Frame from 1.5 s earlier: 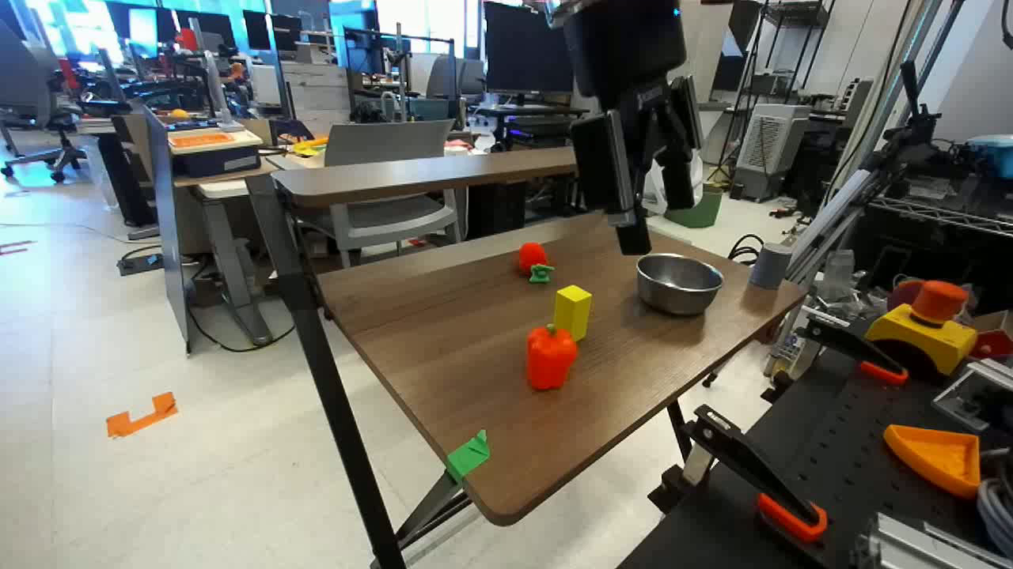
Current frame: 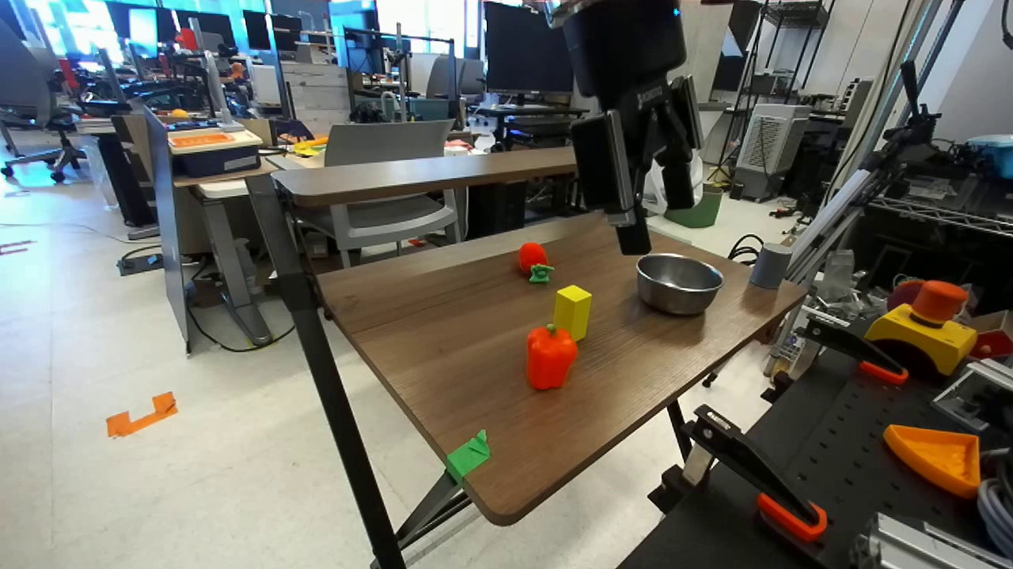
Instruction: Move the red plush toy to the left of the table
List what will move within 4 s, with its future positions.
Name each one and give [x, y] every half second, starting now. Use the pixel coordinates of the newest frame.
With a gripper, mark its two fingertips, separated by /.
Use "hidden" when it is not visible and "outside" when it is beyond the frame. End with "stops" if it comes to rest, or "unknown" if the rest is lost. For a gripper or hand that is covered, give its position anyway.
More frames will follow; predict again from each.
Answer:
red plush strawberry toy: [533, 262] [533, 262] [533, 262] [533, 262] [533, 262] [530, 262] [483, 252] [441, 253] [423, 292]
gripper: [679, 205]/[638, 246] [665, 210]/[614, 242] [603, 187]/[538, 197] [572, 188]/[510, 192] [557, 223]/[501, 229] [547, 257]/[503, 264] [518, 257]/[504, 259] [428, 256]/[416, 257] [416, 310]/[404, 314]

